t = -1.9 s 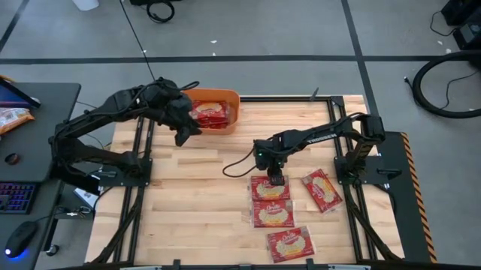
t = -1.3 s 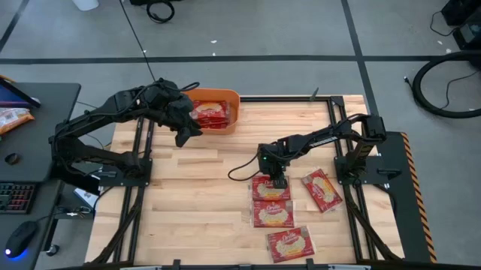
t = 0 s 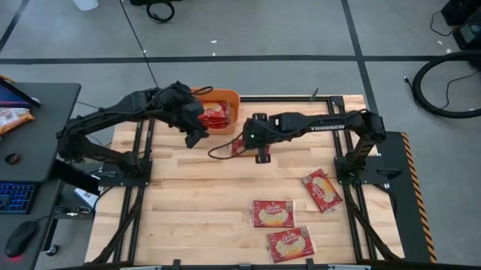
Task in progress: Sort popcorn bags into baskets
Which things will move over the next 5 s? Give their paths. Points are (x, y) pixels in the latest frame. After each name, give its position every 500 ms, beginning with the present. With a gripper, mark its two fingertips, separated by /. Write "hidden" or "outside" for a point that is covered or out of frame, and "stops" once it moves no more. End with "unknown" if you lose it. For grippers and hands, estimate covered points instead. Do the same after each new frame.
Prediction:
red popcorn bag: (250, 146) (247, 132) (243, 118) (241, 117) (236, 114) (235, 105) (224, 99) (209, 101) (203, 104) (203, 107) (204, 108)
robot's left gripper: (208, 130)/(210, 136) (222, 123)/(225, 132) (223, 115)/(226, 124) (225, 109)/(229, 118) (228, 113)/(230, 120) (226, 108)/(226, 108) (216, 106)/(216, 107) (200, 106)/(201, 107) (195, 105)/(199, 104) (189, 90)/(195, 91) (208, 111)/(211, 116)
robot's right gripper: (252, 141)/(252, 141) (248, 118)/(248, 118) (253, 110)/(253, 110) (253, 113)/(253, 113) (243, 106)/(243, 106) (244, 100)/(245, 96) (267, 87)/(273, 75) (267, 104)/(272, 92) (263, 110)/(268, 98) (264, 124)/(268, 113) (284, 154)/(287, 145)

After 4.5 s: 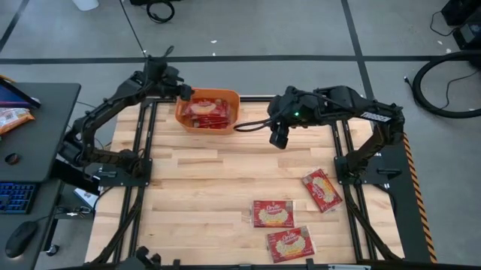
red popcorn bag: (322, 191) (322, 191) (322, 191) (322, 191) (320, 190) (318, 189) (315, 189) (300, 183) (277, 175) (254, 166) (244, 160)
robot's left gripper: (189, 90)/(195, 91) (208, 111)/(211, 116) (204, 107)/(207, 112) (202, 105)/(205, 110) (202, 104)/(205, 110) (202, 104)/(205, 110) (204, 109)/(206, 115) (217, 134)/(216, 142) (229, 144)/(226, 159) (234, 153)/(231, 166) (232, 153)/(231, 156)
robot's right gripper: (264, 124)/(268, 113) (284, 154)/(287, 145) (302, 180)/(308, 173) (309, 192)/(318, 184) (310, 194)/(319, 188) (312, 198)/(319, 191) (312, 195)/(313, 195) (288, 191)/(288, 190) (254, 177)/(254, 176) (244, 167)/(244, 166) (243, 163)/(243, 161)

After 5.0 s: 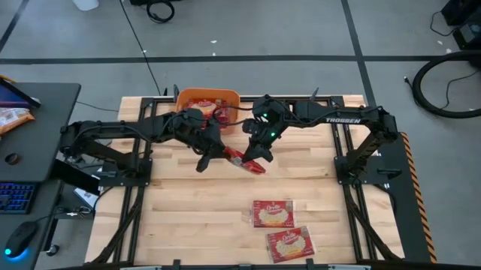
red popcorn bag: (244, 160) (238, 142) (208, 115) (208, 111) (208, 108) (208, 104) (211, 105) (215, 106) stops
robot's left gripper: (232, 153)/(231, 156) (225, 140)/(225, 142) (201, 113)/(202, 114) (189, 109)/(190, 110) (185, 100)/(187, 101) (192, 103)/(194, 103) (220, 94)/(226, 96) (227, 105)/(232, 109) (232, 148)/(231, 154) (226, 140)/(225, 148) (219, 129)/(218, 138)
robot's right gripper: (243, 163)/(243, 161) (248, 141)/(247, 138) (265, 114)/(268, 108) (263, 119)/(265, 113) (262, 125)/(264, 119) (262, 129)/(263, 123) (262, 130)/(263, 123) (262, 133)/(263, 127) (279, 160)/(279, 153) (285, 204)/(282, 196) (286, 233)/(280, 219)

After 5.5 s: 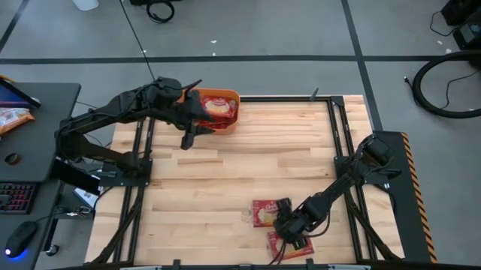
red popcorn bag: (272, 213) (261, 184) (250, 155) (246, 143) (245, 143) (245, 143) (244, 143) (243, 144) (244, 145) (238, 129) (227, 113)
red popcorn bag: (290, 244) (278, 212) (266, 179) (261, 167) stops
robot's left gripper: (217, 122)/(216, 131) (214, 123)/(213, 132) (212, 133)/(212, 142) (232, 141)/(233, 150) (248, 144)/(249, 152) (250, 143)/(252, 152) (249, 146)/(250, 156) (248, 152)/(248, 152) (247, 150)/(247, 150) (241, 134)/(241, 134) (220, 96)/(220, 96)
robot's right gripper: (285, 235)/(280, 221) (272, 197)/(269, 186) (255, 161)/(254, 150) (274, 145)/(274, 133) (281, 139)/(283, 127) (282, 140)/(284, 128) (282, 142)/(283, 130) (282, 144)/(283, 132) (282, 140)/(285, 128) stops

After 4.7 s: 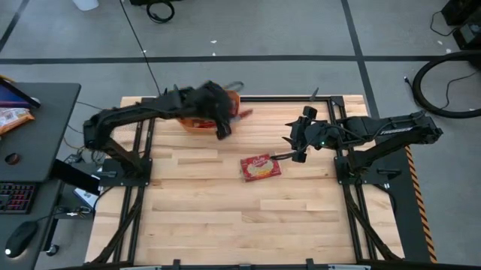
red popcorn bag: (234, 118) (222, 110) (215, 106) stops
red popcorn bag: (260, 167) (260, 167) (260, 167) (260, 167) (260, 167) (260, 167) (260, 167) (259, 164) (242, 143) (221, 119) (211, 103)
robot's left gripper: (235, 119)/(236, 119) (218, 95)/(218, 95) (215, 98)/(216, 103) (224, 122)/(225, 130) (218, 118)/(221, 125) (205, 111)/(207, 117) (203, 110)/(205, 117) (201, 116)/(204, 122) (201, 122)/(203, 128) (201, 110)/(202, 116) (201, 100)/(201, 107)
robot's right gripper: (283, 137)/(285, 125) (281, 137)/(284, 125) (280, 138)/(284, 126) (275, 168)/(275, 156) (262, 183)/(260, 173) (260, 182)/(258, 173) (263, 179)/(261, 172) (261, 174)/(261, 174) (245, 155)/(245, 154) (230, 119)/(230, 119) (214, 103)/(214, 103)

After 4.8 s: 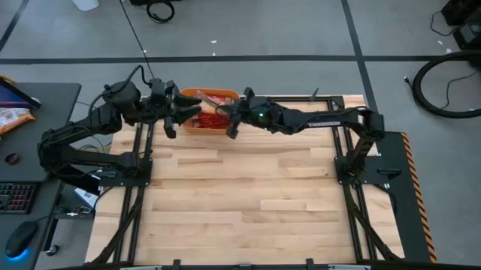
robot's left gripper: (201, 101)/(201, 107) (201, 101)/(201, 107) (201, 108)/(200, 114) (185, 113)/(185, 120) (185, 120)/(185, 124) (178, 120)/(178, 123) (180, 125)/(180, 127) (184, 130)/(184, 132) stops
robot's right gripper: (222, 106)/(222, 106) (211, 99)/(211, 98) (213, 101)/(215, 97) (238, 100)/(240, 97) (260, 120)/(261, 119) (276, 129)/(277, 129) (282, 140)/(282, 140) (291, 141)/(291, 141) (293, 148)/(293, 147) (296, 158)/(296, 158) (304, 158)/(304, 157)

